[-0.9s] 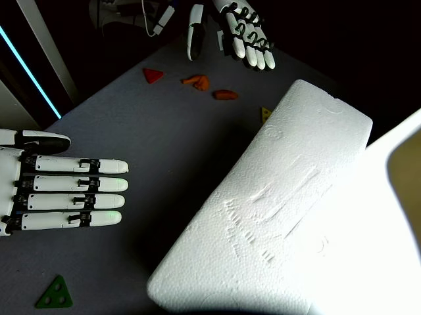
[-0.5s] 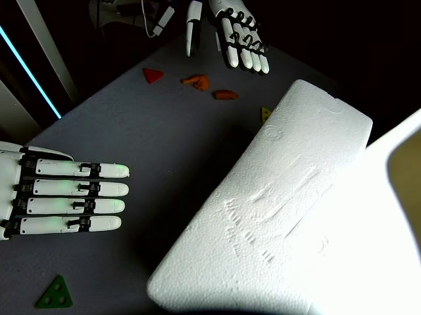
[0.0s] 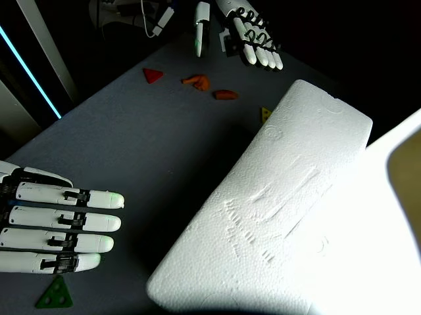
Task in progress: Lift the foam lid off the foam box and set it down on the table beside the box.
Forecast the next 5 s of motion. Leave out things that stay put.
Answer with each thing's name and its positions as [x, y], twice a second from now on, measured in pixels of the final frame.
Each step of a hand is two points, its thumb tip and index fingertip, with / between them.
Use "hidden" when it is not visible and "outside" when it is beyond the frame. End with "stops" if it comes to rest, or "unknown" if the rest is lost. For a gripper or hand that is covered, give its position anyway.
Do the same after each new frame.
left robot hand: [72, 185]/[124, 201] [76, 211]/[121, 255] [91, 234]/[129, 290] [107, 252]/[140, 314] [127, 257]/[155, 314] [147, 262]/[171, 314] [159, 267]/[181, 314] [168, 258]/[191, 314] [172, 255]/[194, 314] stops
right robot hand: [199, 56]/[253, 63] [223, 63]/[289, 57] [238, 70]/[314, 61] [251, 77]/[333, 68] [259, 85]/[338, 79] [268, 93]/[344, 90] [270, 102]/[345, 99] [270, 106]/[346, 105] [270, 108]/[343, 103] [271, 108]/[335, 99] [274, 103]/[335, 93]

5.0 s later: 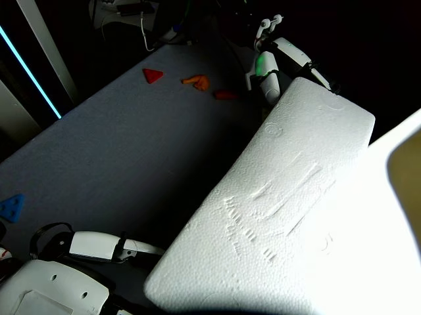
white foam lid: [278, 209] [283, 197] [265, 175] [226, 154] [190, 144] [172, 142] [169, 152] [166, 162] [166, 174] stops
left robot hand: [171, 255]/[192, 314] [165, 242]/[188, 314] [134, 209]/[167, 309] [91, 187]/[137, 277] [58, 175]/[104, 255] [50, 169]/[91, 244] [60, 178]/[98, 246] [69, 187]/[105, 248] [72, 197]/[104, 253] [62, 180]/[93, 240] [72, 138]/[120, 164]
right robot hand: [273, 104]/[334, 95] [278, 88]/[342, 75] [271, 66]/[338, 48] [252, 47]/[317, 31] [232, 38]/[295, 24] [215, 41]/[275, 35] [206, 56]/[265, 61] [197, 71]/[256, 87] [193, 80]/[247, 97] [194, 66]/[255, 81] [187, 50]/[252, 59]

